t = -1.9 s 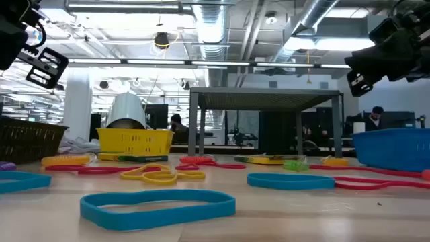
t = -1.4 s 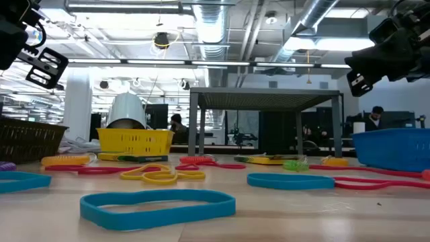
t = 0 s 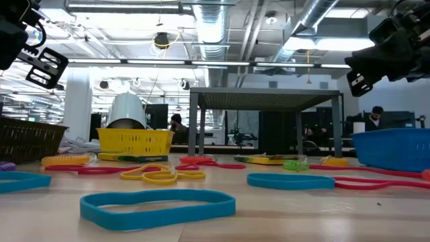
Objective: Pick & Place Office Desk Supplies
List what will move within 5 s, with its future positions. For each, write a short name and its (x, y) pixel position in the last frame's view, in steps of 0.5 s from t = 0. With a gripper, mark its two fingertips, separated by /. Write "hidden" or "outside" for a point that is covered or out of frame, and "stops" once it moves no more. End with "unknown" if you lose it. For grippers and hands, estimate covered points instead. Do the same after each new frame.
robot's left gripper: outside outside outside (67, 18)/(67, 17) (93, 26)/(93, 26) (101, 25)/(101, 25) (108, 21)/(108, 21) (113, 25)/(113, 25) (113, 25)/(113, 25) (111, 26)/(111, 25) (115, 28)/(115, 28)
robot's right gripper: (351, 57)/(345, 63) (351, 57)/(345, 63) (350, 54)/(344, 60) (347, 47)/(341, 53) (341, 37)/(337, 45) (336, 41)/(332, 48) (340, 20)/(331, 36) outside outside (315, 39)/(310, 50) (301, 85)/(296, 88)

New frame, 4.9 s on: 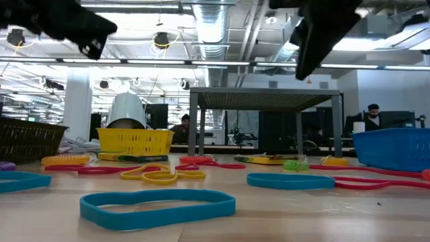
green spiral wrist keychain: (296, 165) (296, 165) (295, 165) (295, 165) (294, 165) (294, 165) (294, 165) (294, 165) (294, 165) (286, 136) (295, 96)
robot's left gripper: (116, 26)/(116, 25) (118, 58)/(118, 58) (120, 65)/(120, 64) (120, 65)/(120, 65) (120, 65)/(120, 65) (120, 65)/(120, 65) (120, 65)/(120, 65) (119, 65)/(119, 65) (119, 65)/(119, 65) (119, 65)/(119, 65) (115, 63)/(115, 63)
robot's right gripper: (304, 75)/(300, 80) (309, 128)/(301, 126) (309, 150)/(298, 146) (300, 154)/(290, 150) (304, 155)/(293, 151) (312, 162)/(301, 158) (304, 161)/(293, 157) (305, 172)/(295, 168) (301, 174)/(301, 174) (285, 130)/(285, 130) (297, 88)/(297, 88)

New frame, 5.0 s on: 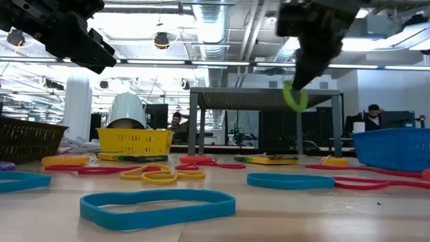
green spiral wrist keychain: (295, 96) (347, 92) (391, 91) (404, 109) (414, 122) hidden hidden hidden hidden hidden hidden
robot's left gripper: (115, 63)/(115, 63) (131, 55)/(130, 54) (147, 30)/(147, 30) (151, 38)/(151, 38) (150, 41)/(150, 41) (149, 40)/(149, 40) (139, 23)/(137, 20) (141, 49)/(129, 41) (141, 110)/(130, 107) (127, 150)/(114, 151) (122, 144)/(109, 141)
robot's right gripper: (297, 88)/(297, 88) (349, 62)/(349, 62) (397, 95)/(397, 95) (417, 119)/(417, 119) (414, 119)/(414, 119) (416, 119)/(415, 119) (407, 118)/(408, 120) (389, 117)/(391, 118) (380, 113)/(380, 115) stops

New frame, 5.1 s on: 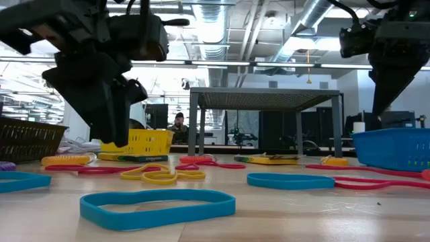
red rubber band: (102, 169) (102, 169) (102, 169) (101, 159) (110, 122) (114, 98) (104, 77) (72, 60) (7, 73) (8, 91) (9, 109)
robot's left gripper: (125, 146)/(114, 143) (118, 167)/(109, 166) (118, 179)/(112, 180) (105, 161)/(105, 161) (116, 98)/(116, 98) (108, 87)/(108, 87) (109, 68)/(109, 68) (71, 40)/(71, 40) (17, 65)/(17, 65) (10, 73)/(10, 73) outside

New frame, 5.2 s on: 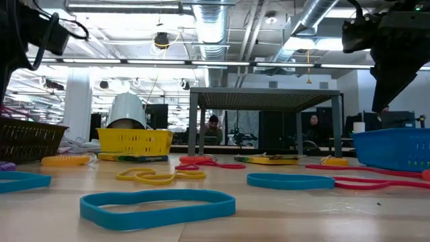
robot's left gripper: outside outside outside (6, 117)/(1, 112) (81, 75)/(82, 62) (103, 102)/(109, 92) (107, 123)/(114, 116) (99, 139)/(106, 133) (101, 144)/(107, 138) (103, 157)/(109, 151) (106, 156)/(111, 151)

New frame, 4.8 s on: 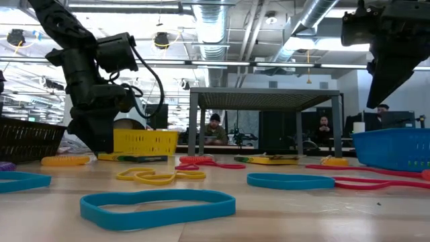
Crayola crayon box: (132, 158) (136, 158) (128, 157) (129, 146) (137, 126) (145, 107) (153, 79) (154, 91) (160, 109) (158, 122) (150, 129)
robot's left gripper: (103, 160)/(109, 155) (105, 154)/(106, 153) (100, 153)/(100, 153) (120, 120)/(120, 120) (124, 92)/(124, 92) (126, 78)/(126, 78) (135, 56)/(135, 56) (139, 73)/(139, 73) (146, 92)/(146, 92) (145, 104)/(145, 104) (135, 111)/(135, 111)

